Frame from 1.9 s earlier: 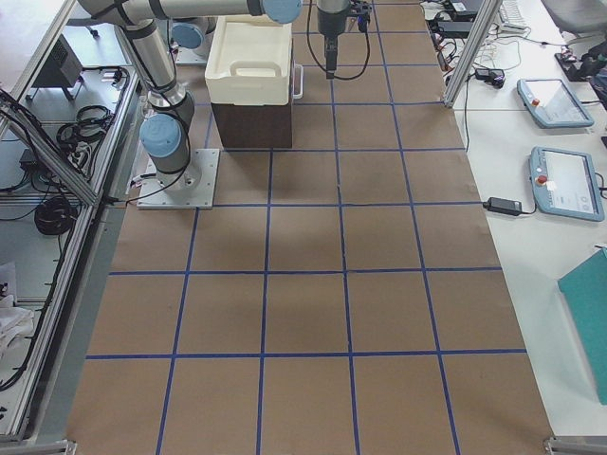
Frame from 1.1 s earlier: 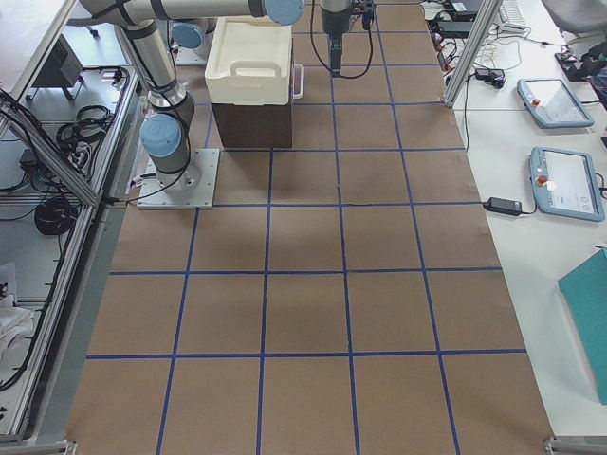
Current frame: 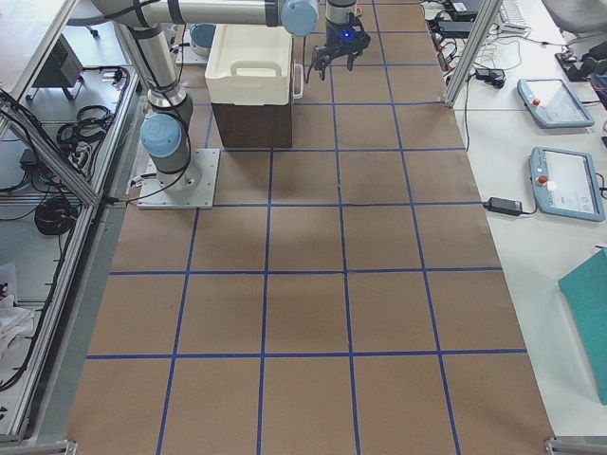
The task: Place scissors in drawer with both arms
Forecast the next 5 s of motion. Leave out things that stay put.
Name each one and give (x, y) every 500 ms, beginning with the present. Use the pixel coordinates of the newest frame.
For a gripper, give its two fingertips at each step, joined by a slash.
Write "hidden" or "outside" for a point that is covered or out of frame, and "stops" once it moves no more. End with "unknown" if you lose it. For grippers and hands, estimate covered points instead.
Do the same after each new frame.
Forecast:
robot's left gripper: outside outside (370, 7)/(352, 9) (370, 10)/(352, 11) (359, 11)/(342, 11) (359, 10)/(342, 8) (363, 17)/(346, 15) (363, 18)/(347, 17) (361, 21)/(347, 19) stops
robot's right gripper: (348, 70)/(323, 79) (346, 76)/(320, 79) (341, 79)/(317, 77) (337, 77)/(313, 74) (332, 78)/(309, 73) (328, 81)/(305, 76) (324, 84)/(302, 77) (322, 86)/(300, 79) (319, 87)/(298, 79) stops

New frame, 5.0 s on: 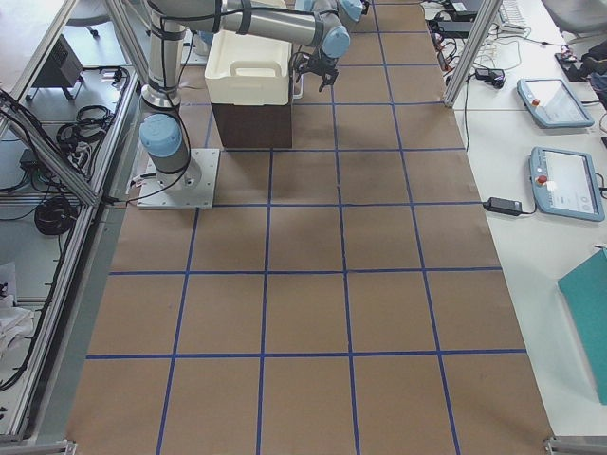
wooden drawer with white handle: (271, 83) (271, 83) (272, 83) (277, 84) (282, 85) (287, 85) (293, 85) (299, 85) (303, 86) (306, 87) (309, 88)
robot's left gripper: (357, 22)/(350, 21) (358, 17)/(351, 16) (359, 10)/(352, 9) (356, 2)/(348, 1) outside outside outside stops
robot's right gripper: (318, 91)/(297, 82) (318, 93)/(297, 84) (318, 94)/(297, 86) (324, 94)/(302, 87) (331, 92)/(309, 88) (337, 91)/(315, 88) (343, 91)/(322, 88) (350, 91)/(328, 88) (354, 91)/(332, 89) (359, 91)/(337, 90) (363, 92)/(341, 91)

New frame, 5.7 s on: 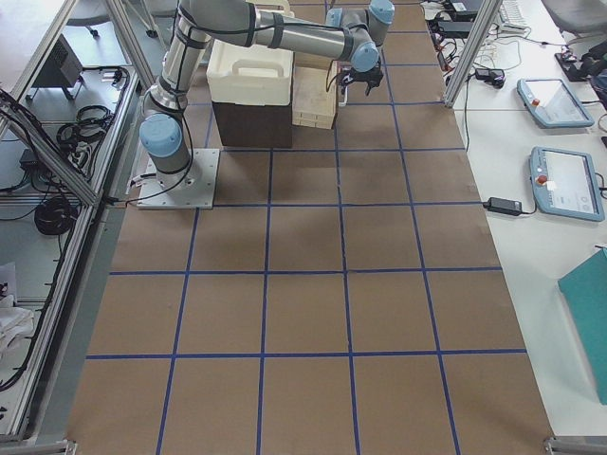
orange-handled scissors: hidden hidden hidden hidden hidden (323, 42) (319, 55) (316, 68) (313, 73) (312, 76) (311, 80)
robot's left gripper: (340, 1)/(331, 0) (340, 1)/(331, 0) (340, 1)/(331, 0) (339, 3)/(331, 2) (333, 26)/(323, 25) (329, 53)/(320, 52) (325, 68)/(316, 67) (322, 74)/(313, 73) (320, 78)/(311, 76) (319, 82)/(310, 81) (318, 84)/(309, 83)
robot's right gripper: (365, 95)/(343, 94) (369, 90)/(346, 89) (373, 71)/(350, 75) (380, 57)/(362, 71) (372, 52)/(363, 69) (366, 57)/(362, 74) (351, 54)/(349, 71) (341, 50)/(340, 67) (337, 41)/(336, 61) (332, 45)/(334, 63) (329, 47)/(331, 65)

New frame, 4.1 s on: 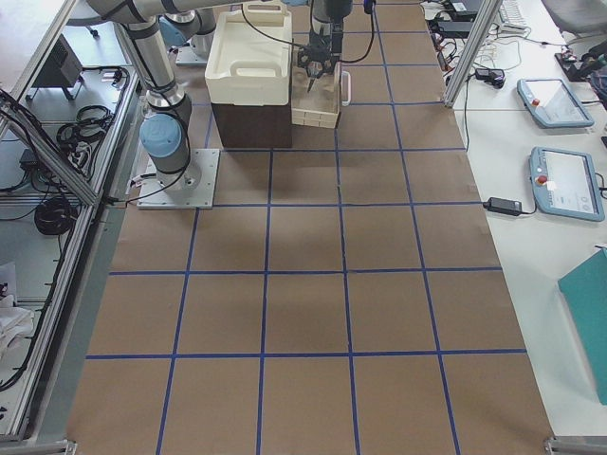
robot's left gripper: (320, 79)/(311, 78) (319, 83)/(310, 81) (318, 85)/(308, 83) (325, 82)/(303, 78) (330, 63)/(307, 61) (343, 20)/(319, 23) outside/(325, 2) outside outside outside outside
robot's right gripper: (336, 41)/(336, 61) (331, 47)/(333, 65) (329, 46)/(331, 64) (329, 46)/(331, 64) (328, 45)/(331, 63) (328, 45)/(331, 63) (328, 44)/(330, 62) (327, 44)/(330, 62) stops

